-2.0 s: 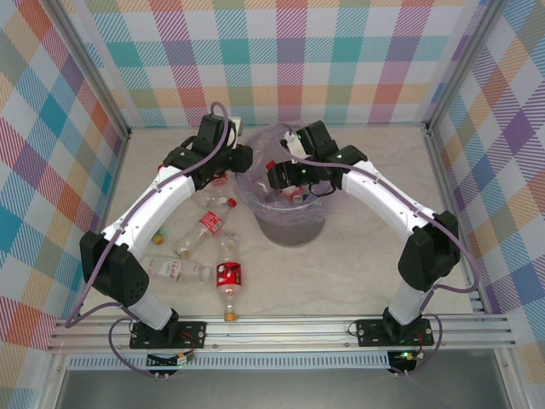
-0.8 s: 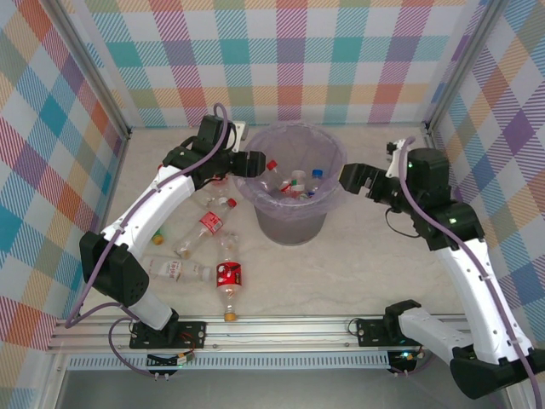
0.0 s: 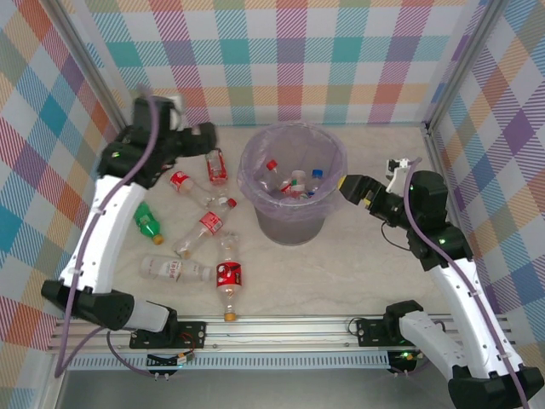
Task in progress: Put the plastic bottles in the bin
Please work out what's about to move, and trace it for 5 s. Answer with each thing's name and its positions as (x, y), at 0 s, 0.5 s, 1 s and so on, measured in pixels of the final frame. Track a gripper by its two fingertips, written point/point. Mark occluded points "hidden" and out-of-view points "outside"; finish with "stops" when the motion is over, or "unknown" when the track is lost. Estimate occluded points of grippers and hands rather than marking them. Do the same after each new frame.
green bottle with yellow cap: (147, 222) (147, 222) (147, 222) (147, 222) (149, 222) (152, 221) (144, 187) (197, 176) (251, 166) (295, 160) (298, 171)
robot's left gripper: (173, 138)/(209, 133) (117, 203)/(145, 184) (130, 218)/(156, 202) (140, 230)/(164, 217) (144, 231)/(165, 220) (146, 230)/(162, 221) (137, 196)/(154, 186) (181, 138)/(201, 134) (270, 142)/(290, 145) (283, 164)/(301, 170) (287, 175)/(304, 181)
robot's right gripper: (341, 181)/(359, 192) (338, 179)/(356, 190) (337, 179)/(353, 190) (334, 178)/(349, 189) (333, 179)/(348, 190) stops

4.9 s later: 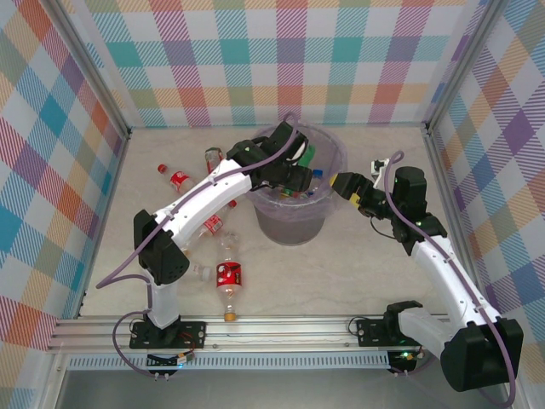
green bottle with yellow cap: (299, 170) (296, 176) (279, 188) (274, 190) stops
clear cola bottle with red cap: (186, 186) (186, 186) (186, 186) (186, 186) (186, 186) (186, 186) (186, 186) (186, 187) (166, 146) (206, 140) (245, 134)
robot's left gripper: (287, 175)/(304, 181) (283, 174)/(309, 182) (232, 142)/(263, 141) (171, 171)/(195, 156) (186, 193)/(201, 174) (191, 200)/(205, 182) (190, 202)/(202, 185) (190, 201)/(200, 188) (168, 160)/(179, 149) (212, 150)/(225, 147) (259, 157)/(272, 160)

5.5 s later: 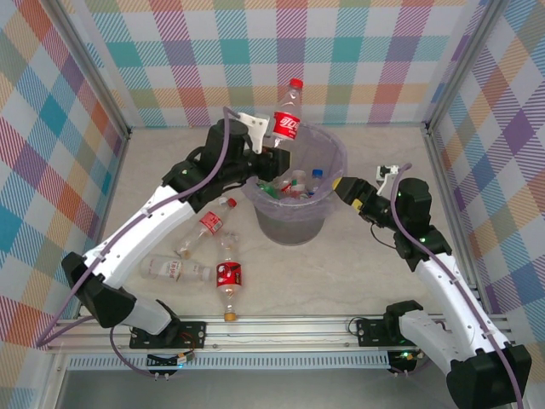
clear cola bottle with red cap: (284, 129) (295, 135) (304, 154) (301, 161) (299, 167) stops
red-labelled bottle with white cap: (218, 174) (218, 174) (218, 174) hidden hidden (218, 174) (218, 174) (218, 174) (216, 174) (214, 170) (210, 160)
robot's left gripper: (276, 152)/(289, 156) (286, 156)/(298, 160) (283, 158)/(303, 165) (291, 154)/(306, 159) (287, 155)/(305, 159) (204, 125)/(232, 121) (194, 169)/(219, 155) (207, 181)/(229, 169) (209, 187)/(228, 177) (211, 186)/(225, 179) (206, 175)/(220, 168)

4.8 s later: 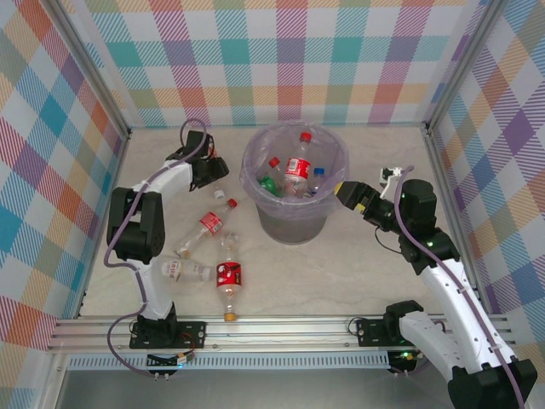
red-labelled bottle with white cap: (212, 165) (207, 152) (248, 147) (288, 143) (317, 143) (317, 150) (316, 165) stops
robot's left gripper: (208, 178)/(222, 171) (204, 163)/(219, 156) (213, 145)/(230, 142) (280, 133)/(298, 139) (312, 152)/(327, 158) (309, 159)/(324, 165) (304, 148)/(327, 156) (312, 154)/(329, 159) (232, 148)/(256, 151) (196, 252)/(218, 248) (222, 256)/(245, 252)
robot's right gripper: (336, 188)/(352, 199) (337, 188)/(353, 198) (337, 186)/(354, 196) (338, 184)/(355, 194) (352, 183)/(368, 190) (338, 183)/(354, 192) (338, 182)/(353, 191) (338, 181)/(354, 191) (339, 183)/(357, 191) (340, 179)/(359, 186) (342, 182)/(360, 189)

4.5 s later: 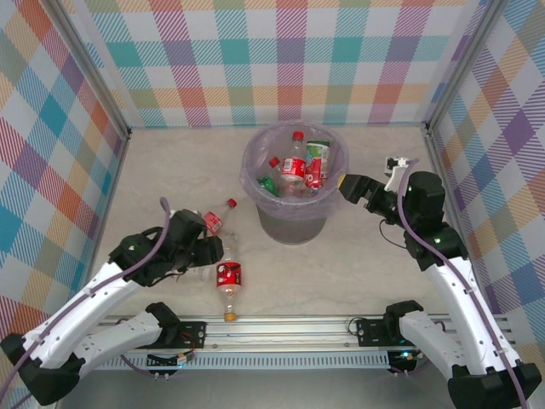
large cola bottle with yellow cap: (228, 275) (232, 275) (238, 271) (245, 268) (241, 265) (227, 253) (201, 193) (251, 131) (283, 139) (280, 145) (277, 152)
robot's left gripper: (195, 251)/(217, 248) (221, 256)/(245, 252) (229, 258)/(250, 254) (237, 253)/(257, 248) (237, 257)/(256, 253) (218, 237)/(237, 235) (191, 172)/(212, 171) (241, 111)/(260, 113) (280, 116)/(297, 123) (275, 134)/(291, 139) (270, 138)/(295, 145)

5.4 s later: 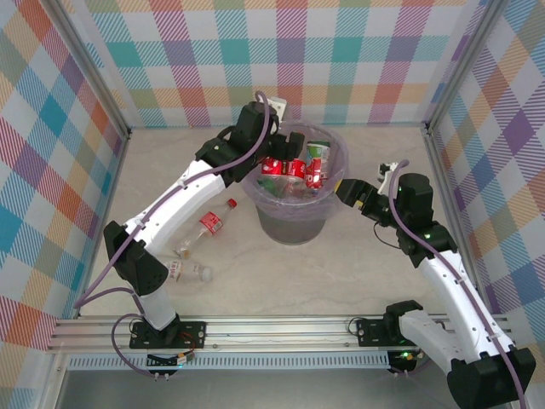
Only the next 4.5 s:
large cola bottle with yellow cap: (274, 157) (276, 156) (279, 157) (280, 158) (279, 158) (278, 158) (278, 149) (280, 154) (283, 164) (283, 171)
robot's left gripper: (264, 129)/(295, 137) (267, 132)/(285, 137) (276, 136)/(292, 139) (273, 138)/(294, 143) (269, 140)/(295, 147) (273, 145)/(293, 151) (272, 133)/(291, 141) (284, 141)/(302, 151) (286, 149)/(310, 164) (284, 146)/(303, 155)

